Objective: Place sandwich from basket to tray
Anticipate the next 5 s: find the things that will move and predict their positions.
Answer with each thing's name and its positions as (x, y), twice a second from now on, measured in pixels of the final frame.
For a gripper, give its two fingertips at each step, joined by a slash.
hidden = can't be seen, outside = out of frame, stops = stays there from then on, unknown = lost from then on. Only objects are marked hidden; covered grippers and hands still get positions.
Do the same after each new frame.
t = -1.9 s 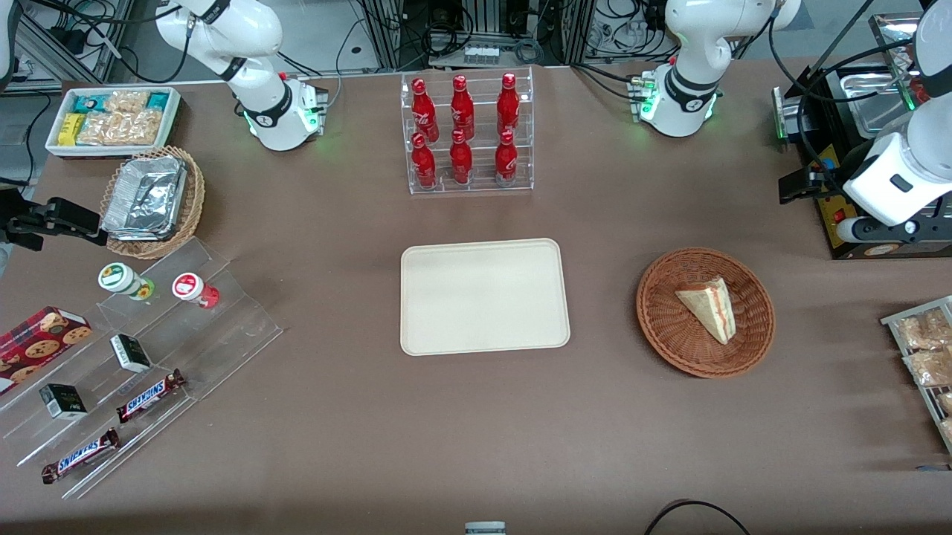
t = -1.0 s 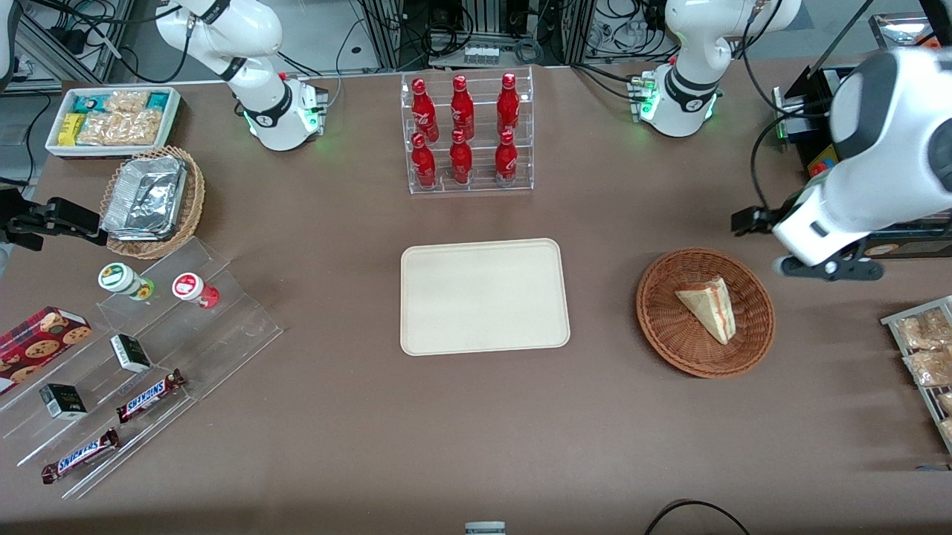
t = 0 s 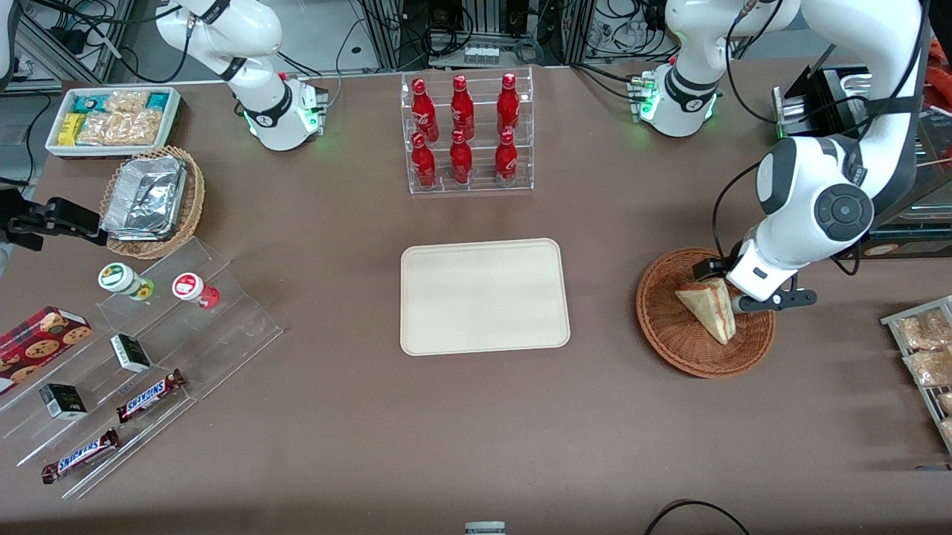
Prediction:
triangular sandwich: (710, 308) (710, 308) (710, 308) (710, 308) (703, 305) (690, 301) (677, 296) (613, 295) (535, 292) (496, 287) (486, 287)
gripper: (701, 277)/(745, 272) (701, 296)/(738, 278) (704, 302)/(738, 282) (699, 305)/(732, 285) (704, 300)/(718, 290) (708, 295)/(713, 291) (681, 283)/(687, 280) (610, 273)/(617, 272) (527, 270)/(534, 270) (489, 265)/(496, 265) (486, 269)/(493, 268)

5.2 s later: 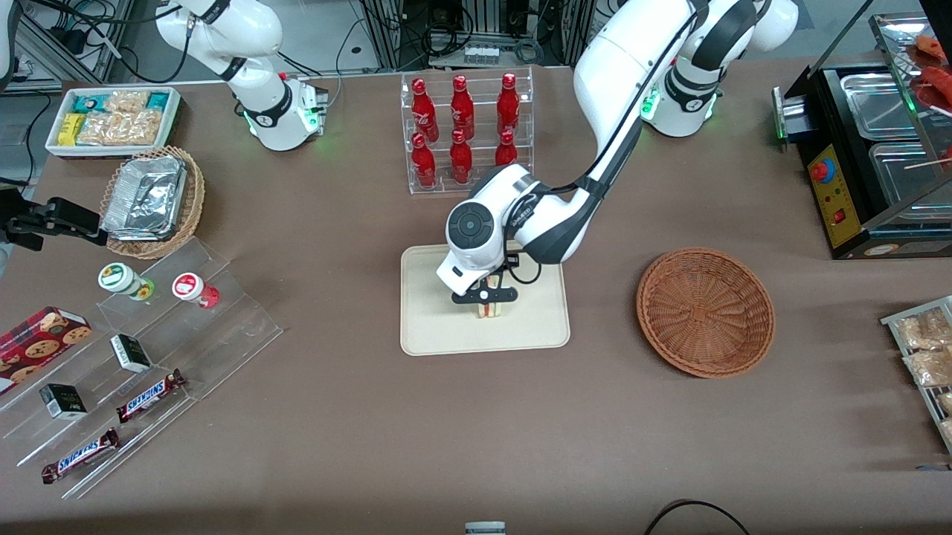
gripper: (487, 271)/(493, 270) (487, 276)/(494, 275) (487, 278)/(493, 277) (479, 280)/(504, 277) (467, 280)/(506, 276) (467, 264)/(510, 260) (509, 274)/(556, 281) (597, 279)/(648, 289) (672, 269)/(725, 278) (714, 245)/(770, 249) (738, 220)/(794, 222)

